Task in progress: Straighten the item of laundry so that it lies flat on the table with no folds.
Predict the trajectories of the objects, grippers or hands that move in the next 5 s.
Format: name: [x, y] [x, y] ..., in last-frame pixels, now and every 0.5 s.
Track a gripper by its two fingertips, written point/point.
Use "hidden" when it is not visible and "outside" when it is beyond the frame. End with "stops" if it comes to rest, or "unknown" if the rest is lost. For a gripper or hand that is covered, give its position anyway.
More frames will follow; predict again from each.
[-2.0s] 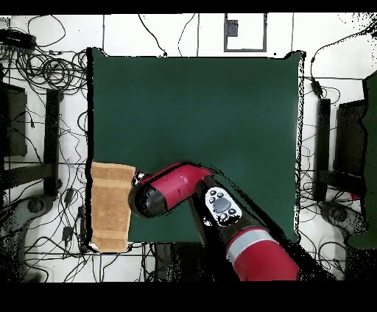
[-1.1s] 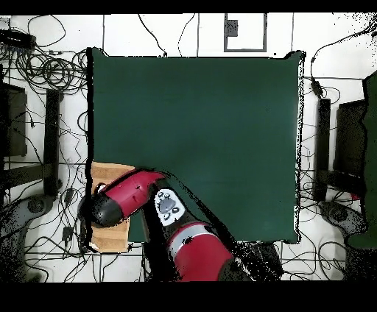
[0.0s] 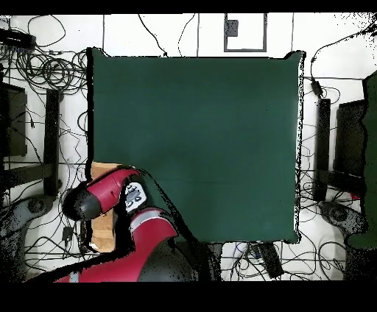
tan towel: [108, 207] [108, 207] [108, 205] [109, 193] [111, 175] [112, 164] [116, 154] [120, 150] stops
gripper: [99, 187]/[109, 191] [99, 185]/[109, 188] [98, 183]/[109, 184] [104, 168]/[115, 169] [110, 150]/[121, 150] [114, 142]/[125, 143] [128, 133]/[140, 134] [135, 134]/[146, 135] [135, 135]/[147, 135] [136, 136]/[147, 136] [137, 139]/[148, 138]

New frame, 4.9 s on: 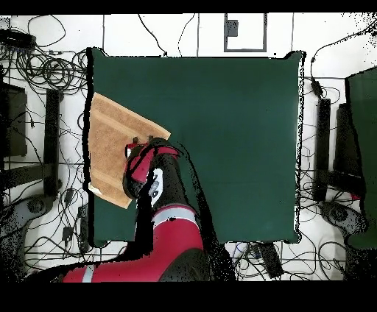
gripper: [137, 138]/[148, 137] [136, 141]/[147, 140] [136, 143]/[147, 140] [136, 143]/[147, 140] [136, 145]/[147, 142] [137, 144]/[148, 142] [137, 144]/[148, 142] [137, 144]/[148, 142] [139, 146]/[150, 144] [151, 153]/[161, 151] [168, 161]/[178, 160]

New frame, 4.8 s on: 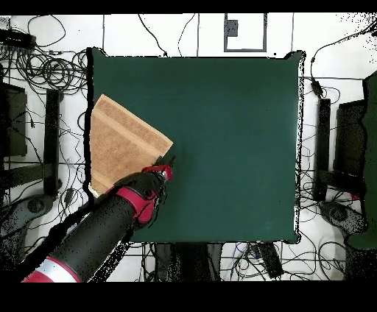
gripper: [161, 157]/[170, 156] [173, 161]/[183, 161] [177, 157]/[188, 158] [179, 153]/[188, 158] [177, 152]/[186, 158] [177, 151]/[186, 158] [177, 151]/[186, 158] [173, 152]/[181, 159] [149, 161]/[157, 169] [119, 174]/[128, 181] [103, 185]/[112, 192]

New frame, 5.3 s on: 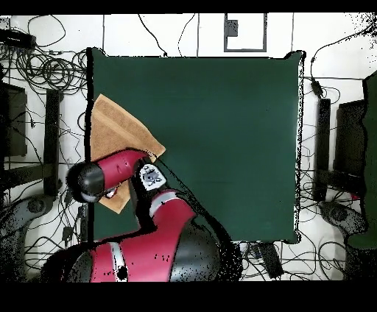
tan towel: [119, 154] [119, 154] [119, 154] [119, 154] [119, 154] [119, 154] [119, 154] [119, 154] [119, 154] [119, 154] [119, 146]
gripper: [102, 186]/[112, 192] [102, 184]/[111, 189] [102, 184]/[111, 188] [103, 184]/[111, 189] [103, 184]/[111, 189] [103, 184]/[111, 189] [103, 184]/[111, 190] [103, 184]/[111, 190] [103, 183]/[111, 187] [102, 181]/[110, 183] [115, 162]/[121, 163]

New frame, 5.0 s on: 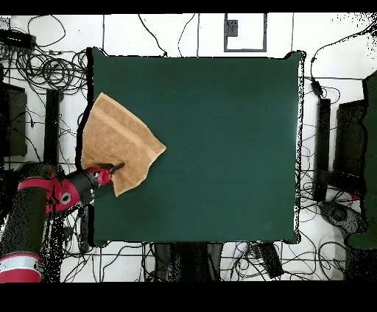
tan towel: [119, 146] [125, 131] [138, 115] [147, 108] [146, 108] [146, 108] [145, 109] [145, 109] [147, 107] stops
gripper: [115, 162]/[121, 163] [129, 145]/[136, 147] [144, 127]/[151, 136] [149, 122]/[154, 131] [148, 122]/[155, 130] [144, 124]/[153, 130] [141, 127]/[149, 132] [142, 128]/[150, 133] [148, 123]/[155, 131] stops

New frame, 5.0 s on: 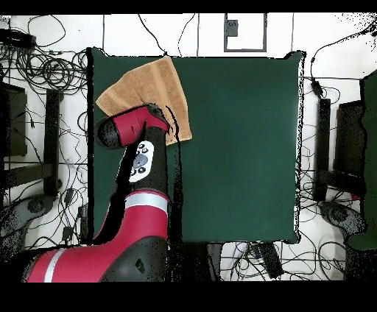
tan towel: [148, 107] [150, 106] [152, 106] [153, 106] [154, 107] [156, 111] [156, 114] [152, 120] stops
gripper: [150, 121]/[156, 130] [152, 120]/[155, 130] [151, 121]/[155, 131] [149, 121]/[153, 132] [149, 121]/[152, 132] [146, 124]/[149, 135] [144, 126]/[146, 137] [134, 132]/[137, 142] [126, 133]/[134, 141] [125, 132]/[135, 137] [126, 131]/[136, 137]

